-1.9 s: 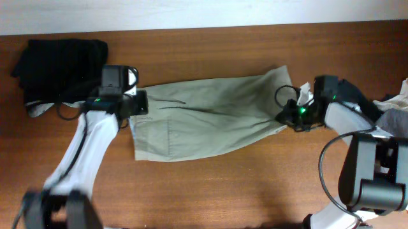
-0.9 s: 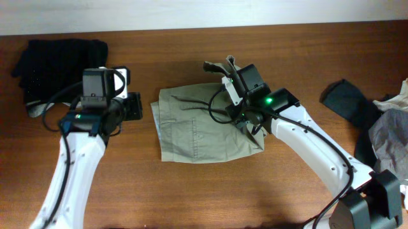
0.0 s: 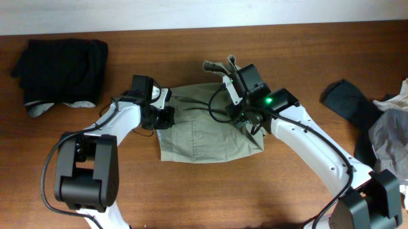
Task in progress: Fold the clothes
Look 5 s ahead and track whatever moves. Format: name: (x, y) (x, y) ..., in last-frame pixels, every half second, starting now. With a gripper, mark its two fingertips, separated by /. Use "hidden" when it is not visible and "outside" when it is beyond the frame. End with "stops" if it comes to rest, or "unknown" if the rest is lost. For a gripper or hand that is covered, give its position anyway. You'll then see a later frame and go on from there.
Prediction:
khaki green shorts: (210, 121) (198, 116) (196, 119) (194, 123) (194, 125) (194, 125) (194, 125) (194, 125) (194, 125) (183, 128) (132, 87)
robot's left gripper: (174, 122)/(174, 122) (175, 121)/(175, 121) (170, 121)/(170, 121) (99, 91)/(99, 91) (103, 102)/(103, 102) (117, 105)/(121, 103) (137, 130)/(159, 125) (150, 134)/(168, 129) (162, 131)/(177, 129) (162, 131)/(177, 129) (166, 129)/(167, 129)
robot's right gripper: (238, 109)/(238, 109) (196, 113)/(196, 113) (194, 119)/(194, 118) (184, 126)/(184, 126) (160, 163)/(175, 141) (212, 103)/(212, 103) (214, 111)/(215, 111) (239, 100)/(239, 100) (232, 114)/(232, 114) (204, 119)/(204, 119) (222, 118)/(222, 118)

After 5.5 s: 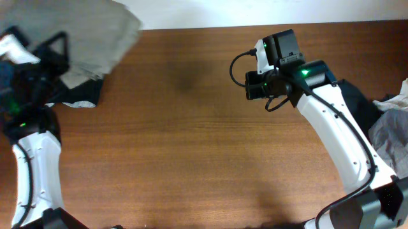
khaki green shorts: (71, 35) (48, 53) (55, 55) (62, 57) (69, 59) (64, 60) (62, 70) (62, 79) (61, 88) stops
robot's left gripper: (62, 34)/(63, 34) (21, 48)/(21, 47) (49, 61)/(49, 60) (49, 43)/(49, 42) (55, 49)/(56, 48) (38, 54)/(38, 53) (51, 82)/(55, 58) (54, 106)/(60, 77) (28, 99)/(47, 71) (41, 101)/(58, 76) (47, 80)/(50, 73)
robot's right gripper: (250, 86)/(250, 86) (252, 92)/(252, 92) (254, 91)/(254, 91) (254, 91)/(254, 91) (255, 91)/(255, 91) (255, 92)/(255, 92) (255, 92)/(255, 92) (256, 97)/(256, 97) stops

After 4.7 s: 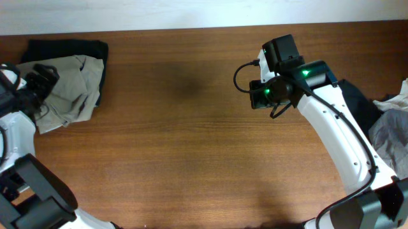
robot's left gripper: (41, 90)/(54, 66) (40, 61)/(40, 61) (63, 85)/(63, 85) (64, 109)/(68, 92) (48, 122)/(57, 95) (26, 104)/(26, 104) (49, 98)/(49, 98) (67, 119)/(67, 119) (19, 79)/(19, 79) (50, 107)/(50, 107) (46, 118)/(46, 118)

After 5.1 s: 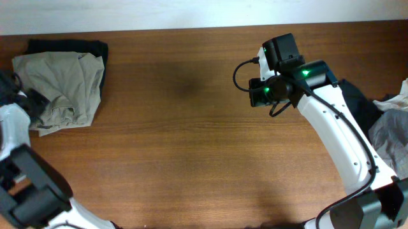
robot's left gripper: (39, 108)/(39, 108) (41, 72)/(41, 72) (47, 80)/(47, 80) (49, 65)/(49, 65) (53, 64)/(60, 62) (13, 49)/(58, 40) (74, 128)/(115, 129) (96, 136)/(133, 140) (96, 136)/(133, 140) (99, 147)/(136, 150) (102, 145)/(138, 149)
robot's right gripper: (256, 95)/(256, 95) (256, 95)/(256, 95) (256, 95)/(256, 95) (256, 96)/(256, 96) (256, 97)/(256, 97) (274, 92)/(274, 92) (321, 155)/(327, 154) (290, 178)/(326, 171) (289, 173)/(324, 168) stops

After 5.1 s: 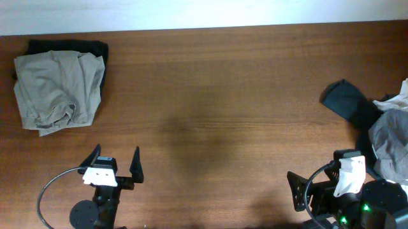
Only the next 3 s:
robot's right gripper: (288, 174)/(324, 168) (288, 174)/(324, 168) (288, 174)/(324, 168) (289, 173)/(324, 168) (278, 151)/(313, 138) (272, 153)/(304, 143) (270, 154)/(301, 144)

